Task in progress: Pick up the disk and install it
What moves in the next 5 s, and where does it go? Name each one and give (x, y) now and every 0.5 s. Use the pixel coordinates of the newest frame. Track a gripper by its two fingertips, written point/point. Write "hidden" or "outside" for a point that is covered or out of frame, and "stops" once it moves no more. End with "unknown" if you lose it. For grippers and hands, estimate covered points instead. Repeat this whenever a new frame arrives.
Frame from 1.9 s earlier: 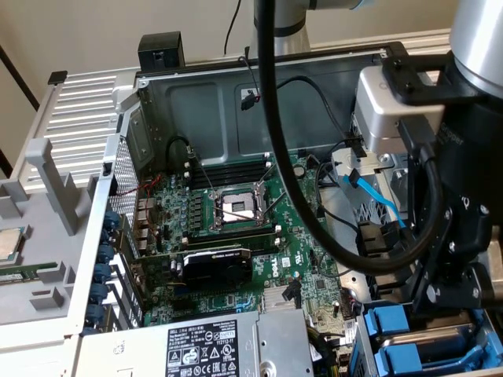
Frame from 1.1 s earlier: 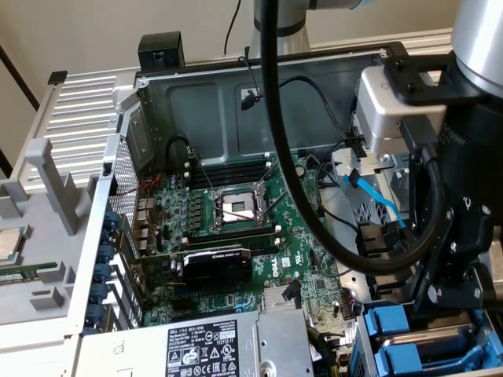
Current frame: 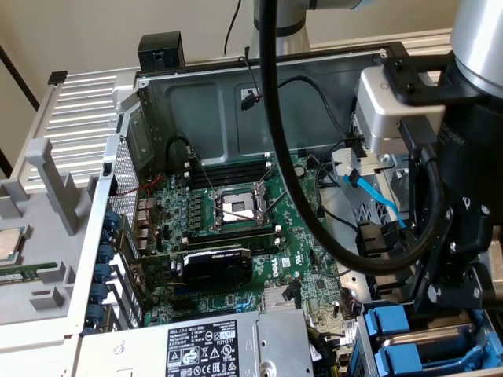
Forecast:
black robot gripper: (418, 313)/(409, 295) (418, 313)/(409, 295) (418, 313)/(409, 295) (419, 314)/(410, 296) (419, 315)/(411, 297) (420, 312)/(411, 294) (421, 308)/(412, 290) (421, 303)/(412, 285) (422, 299)/(413, 281) stops

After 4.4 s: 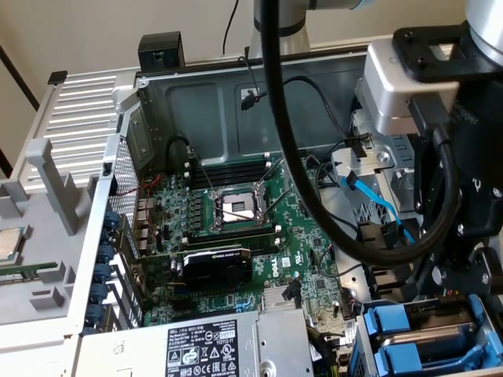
black robot gripper: (422, 295)/(413, 277) (422, 297)/(413, 278) (421, 298)/(413, 280) (421, 299)/(412, 281) (420, 302)/(412, 284) (420, 305)/(411, 287) (419, 307)/(410, 289) stops

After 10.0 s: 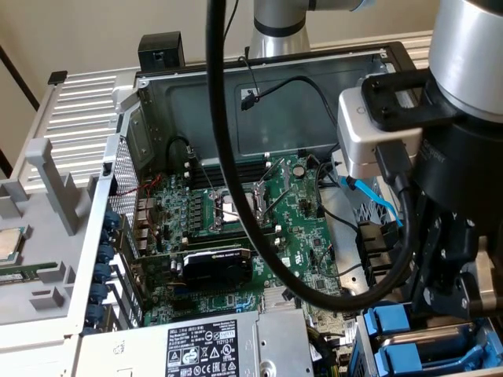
black robot gripper: (415, 313)/(407, 295) (416, 313)/(408, 295) (416, 314)/(408, 296) (417, 315)/(409, 296) (418, 316)/(409, 296) (419, 317)/(409, 294) (421, 319)/(408, 292) (422, 320)/(408, 288) (425, 316)/(408, 280) (427, 312)/(409, 274) (429, 309)/(411, 270)

